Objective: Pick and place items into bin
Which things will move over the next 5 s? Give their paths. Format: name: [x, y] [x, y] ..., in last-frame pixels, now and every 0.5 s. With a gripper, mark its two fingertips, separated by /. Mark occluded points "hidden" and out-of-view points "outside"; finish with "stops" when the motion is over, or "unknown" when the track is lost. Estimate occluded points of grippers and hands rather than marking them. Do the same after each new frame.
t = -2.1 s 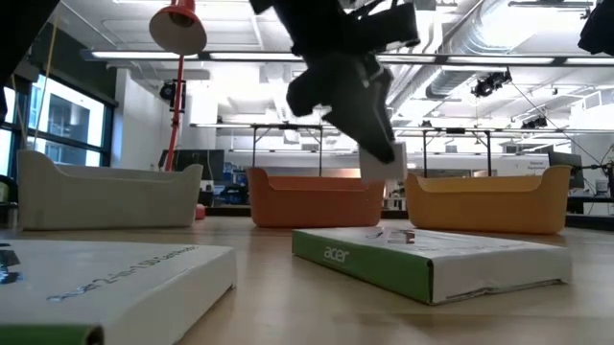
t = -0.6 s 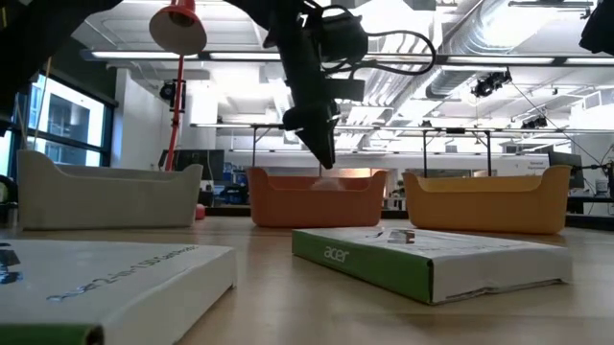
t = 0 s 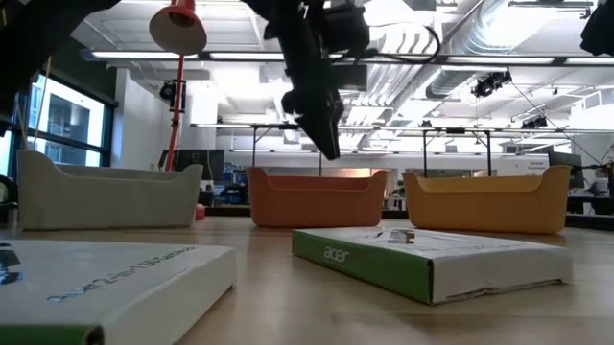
white and green Acer box: [432, 261] [432, 261] [432, 261] [432, 261] [432, 261] [432, 261] [432, 261] [437, 259] [447, 243] [453, 210] [480, 252]
robot's left gripper: [338, 144]/[334, 144] [345, 66]/[330, 55] [319, 6]/outside [298, 50]/[281, 37] [327, 47]/[339, 22] [291, 125]/[311, 114] [283, 138]/[301, 136] [311, 191]/[336, 190] [335, 195]/[360, 194] [345, 221]/[371, 223] [347, 219]/[373, 222]
robot's right gripper: [607, 21]/[589, 48] outside/[593, 59] outside/[591, 47] [588, 74]/[564, 101] outside/[585, 175] [604, 201]/[566, 210] [570, 138]/[564, 176] [553, 89]/[549, 132] [547, 173]/[555, 206] [521, 171]/[532, 203] [530, 180]/[541, 211]

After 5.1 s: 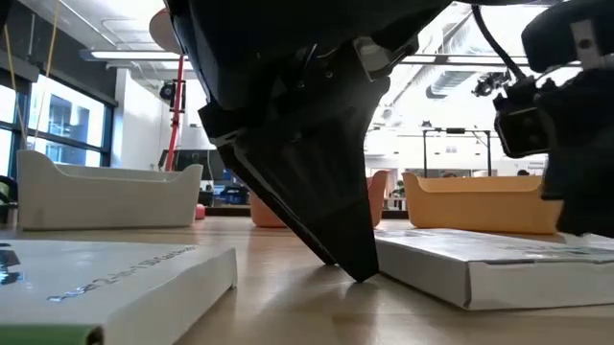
white and green Acer box: [486, 265] [486, 265] [488, 265] [490, 266] [490, 266] [489, 265] [484, 265] [478, 265] [478, 259] [477, 235] [477, 236]
robot's left gripper: [348, 218]/[375, 220] [384, 178]/[415, 170] [391, 195]/[425, 189] [390, 172]/[420, 162] [380, 181]/[409, 171] [378, 196]/[407, 190] [367, 199]/[394, 195] [366, 203]/[393, 201] [357, 211]/[385, 211] [349, 212]/[377, 213] [352, 211]/[380, 211]
robot's right gripper: [552, 195]/[564, 226] [557, 198]/[569, 228] [561, 196]/[573, 227] [539, 199]/[551, 227] [537, 199]/[549, 227] [534, 176]/[545, 208] [545, 187]/[557, 218] [535, 187]/[557, 239] [530, 221]/[558, 287] [500, 212]/[528, 275] [448, 197]/[466, 245]

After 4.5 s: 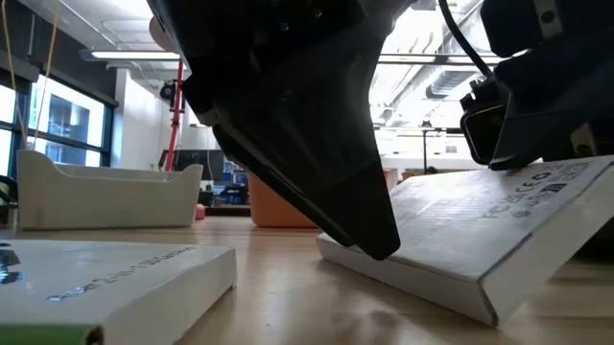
white and green Acer box: [477, 235] [477, 236] [477, 238] [476, 237] [474, 235] [462, 225] [443, 209] [426, 166] [432, 100] [465, 88] [490, 114]
robot's left gripper: [349, 212]/[377, 213] [352, 211]/[380, 211] [357, 209]/[387, 208] [362, 198]/[391, 195] [335, 124]/[351, 118] [270, 116]/[267, 118] [250, 118]/[241, 122] [210, 119]/[198, 128] [215, 96]/[206, 104] [224, 94]/[216, 101] [251, 92]/[249, 93]
robot's right gripper: [500, 212]/[528, 275] [448, 197]/[466, 245] [454, 211]/[460, 229] [455, 211]/[461, 228] [453, 210]/[458, 225] [450, 198]/[454, 213] [443, 190]/[447, 205] [414, 129]/[417, 142] [430, 75]/[433, 84] [465, 66]/[468, 72] [493, 101]/[496, 105]

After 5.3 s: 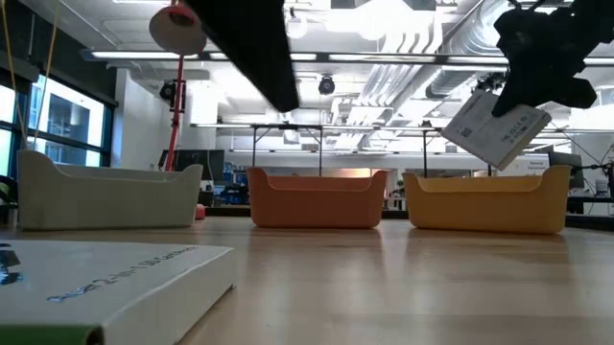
white and green Acer box: [496, 129] [496, 143] [496, 159] [496, 175] [482, 188] [483, 194] [482, 195] [470, 196] hidden hidden hidden
robot's left gripper: [293, 79]/[298, 73] [378, 30]/[396, 11] [381, 36]/[397, 20] [362, 53]/[373, 44] [358, 63]/[369, 59] [350, 67]/[360, 65] [345, 70]/[354, 68] [346, 69]/[354, 68] [345, 69]/[354, 68] [343, 65]/[348, 63] outside
robot's right gripper: [496, 115]/[499, 118] [497, 131]/[499, 133] [498, 156]/[500, 156] [494, 162]/[496, 162] [485, 182]/[487, 181] [476, 184]/[478, 183] [478, 173]/[480, 171] [468, 173]/[470, 172] [487, 173]/[487, 173] [478, 173]/[478, 173] [453, 91]/[453, 91]

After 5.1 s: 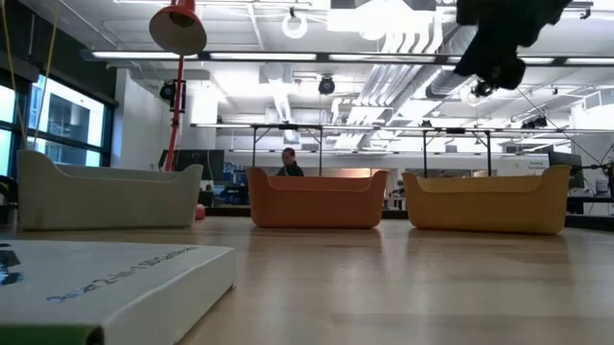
white and green Acer box: [101, 290] [101, 290] [101, 290] [118, 290] [255, 259] [297, 251] [316, 254] [348, 256] [382, 257] [416, 258] [445, 261]
robot's left gripper: outside outside outside outside [190, 182]/[164, 184] [348, 144]/[359, 136] [238, 192]/[214, 195] [417, 168]/[447, 152] [317, 137]/[303, 140] [284, 201]/[265, 217] [354, 187]/[356, 192]
robot's right gripper: [456, 77]/[456, 77] outside outside outside outside outside outside outside outside outside outside

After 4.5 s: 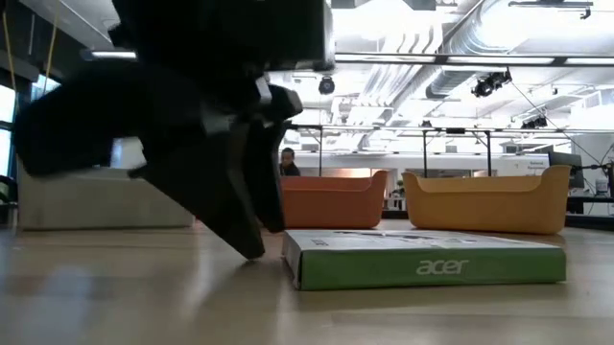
white and green Acer box: [416, 258] [445, 261] [473, 264] [456, 263] [397, 249] [413, 247] [413, 247] [424, 249] [476, 255] [504, 259] [478, 260]
robot's left gripper: [284, 201]/[265, 217] [354, 187]/[356, 192] [469, 81]/[460, 76] [460, 187]/[446, 199] [368, 221]/[379, 228] [426, 114]/[429, 116] [349, 181]/[333, 190] [357, 183]/[346, 191] [399, 187]/[413, 188] [407, 186]/[431, 185] [397, 154]/[399, 154]

